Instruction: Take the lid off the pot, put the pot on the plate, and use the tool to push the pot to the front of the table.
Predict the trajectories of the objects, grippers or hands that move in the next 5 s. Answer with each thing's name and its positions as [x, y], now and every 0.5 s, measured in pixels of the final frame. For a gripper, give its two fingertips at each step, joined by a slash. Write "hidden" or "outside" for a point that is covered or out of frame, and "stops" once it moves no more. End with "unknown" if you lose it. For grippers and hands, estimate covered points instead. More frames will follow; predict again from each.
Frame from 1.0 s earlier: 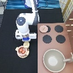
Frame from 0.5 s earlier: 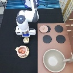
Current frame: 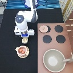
cream slotted spatula: [25, 38] [24, 42] [24, 47] [24, 50] [23, 54] [22, 54] [21, 53] [20, 50] [21, 48] [22, 46] [23, 46]
pink pot with red balls: [22, 51] [22, 53] [21, 57] [21, 62] [21, 66] [21, 68] [21, 70] stops
cream plate: [23, 52] [23, 54] [23, 59] [22, 63] [22, 67] [22, 68] [22, 69] stops
gripper: [25, 36]/[27, 36] [24, 40]/[26, 40] [24, 45]/[25, 45] [23, 48]/[25, 48] [23, 51]/[25, 51] [23, 53]/[25, 53] [20, 49]/[22, 49] [18, 45]/[20, 46] [20, 44]/[22, 44] [21, 43]/[23, 43] [21, 43]/[23, 43]

